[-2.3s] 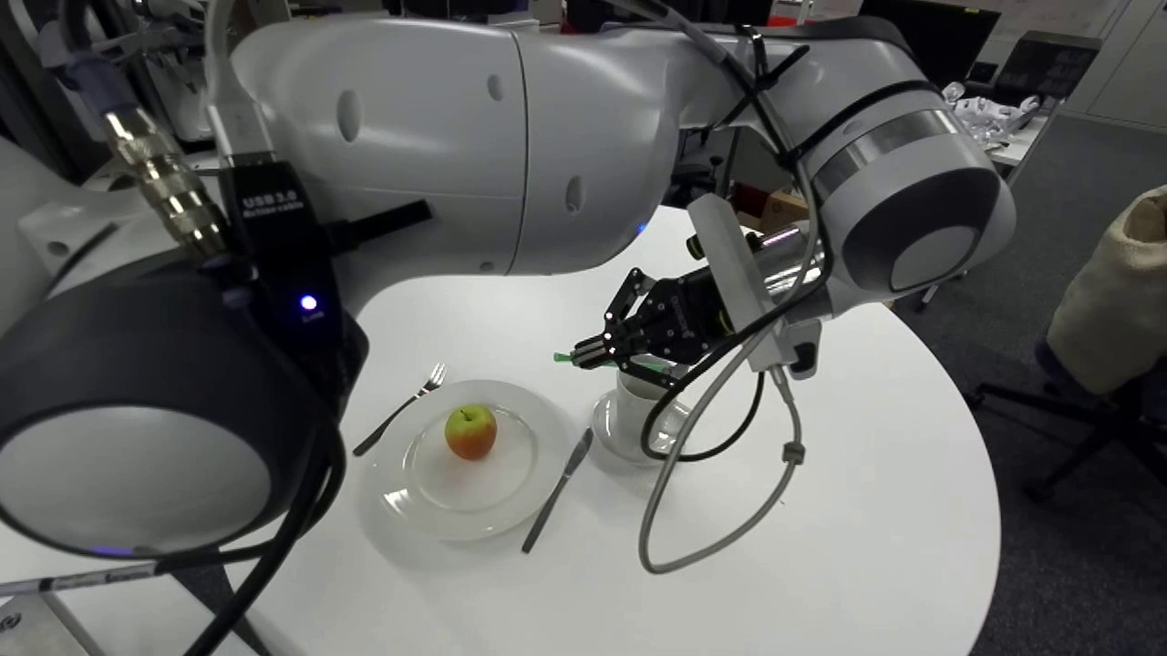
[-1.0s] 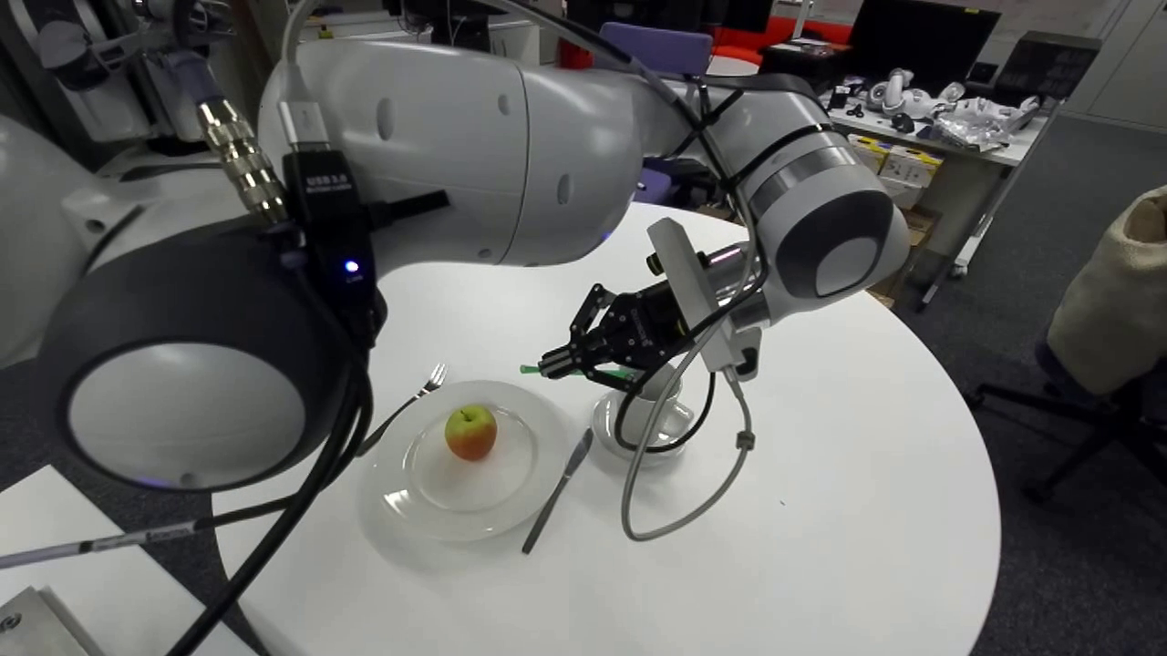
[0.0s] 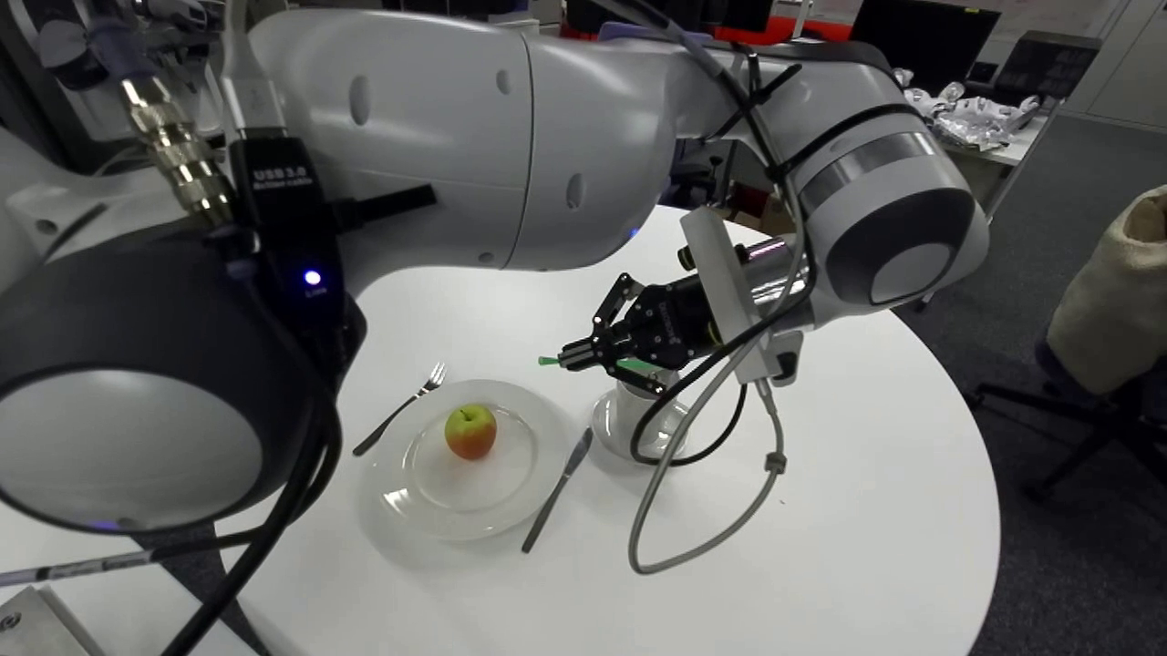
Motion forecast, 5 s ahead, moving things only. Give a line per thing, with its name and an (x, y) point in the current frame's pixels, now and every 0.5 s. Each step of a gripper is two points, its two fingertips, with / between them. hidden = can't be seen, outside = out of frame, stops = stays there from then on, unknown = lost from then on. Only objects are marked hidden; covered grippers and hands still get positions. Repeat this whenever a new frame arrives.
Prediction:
gripper: (560, 368)/(560, 368) (560, 366)/(560, 365) (560, 365)/(559, 364) (559, 365)/(559, 364) (559, 364)/(559, 363) (559, 364)/(558, 363) (558, 364)/(558, 363) (558, 364)/(558, 363) (558, 364)/(558, 363) (544, 364)/(544, 363) (542, 330)/(542, 329)

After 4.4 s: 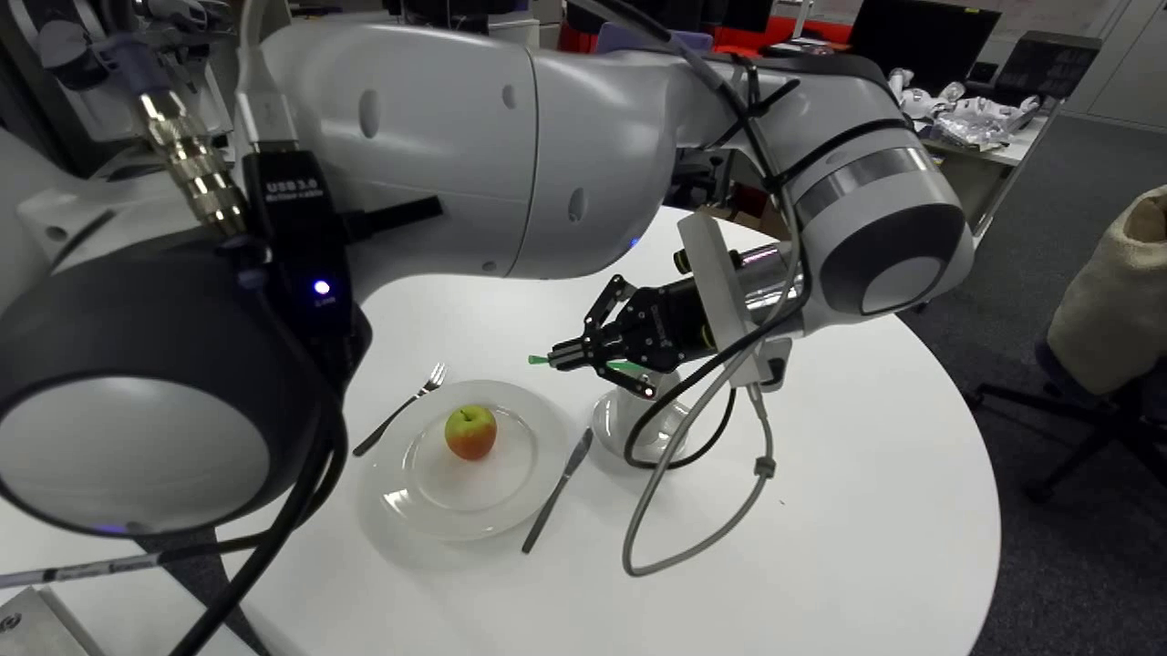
green straw: (602, 364) (603, 351) (603, 337) hidden hidden hidden hidden hidden (616, 366) stops
gripper: (550, 368)/(550, 367) (539, 335)/(539, 335) (552, 322)/(553, 321) (567, 302)/(567, 302) (568, 298)/(568, 298) (566, 312)/(579, 288) (571, 326)/(601, 268) (592, 318)/(609, 247) (615, 290)/(607, 219) (647, 282)/(618, 231) (679, 277)/(637, 243)

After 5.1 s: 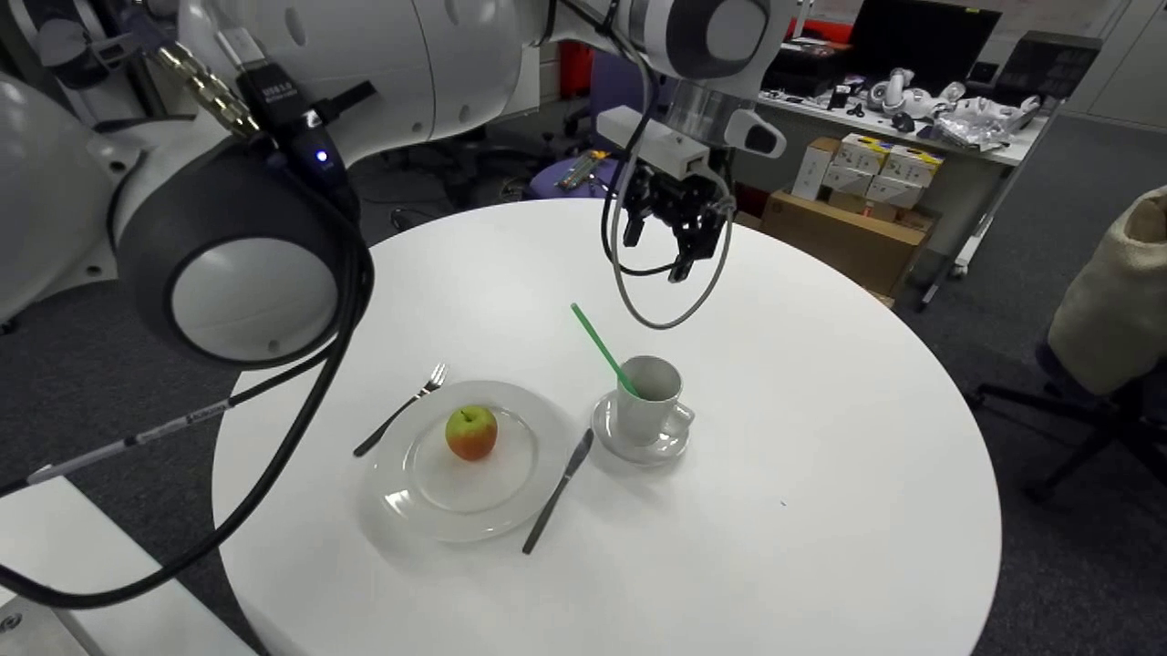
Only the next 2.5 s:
gripper: (673, 285)/(631, 253) (654, 320)/(610, 290) (651, 324)/(607, 294) (655, 293)/(608, 268) (629, 241)/(576, 232) (622, 227)/(568, 226)

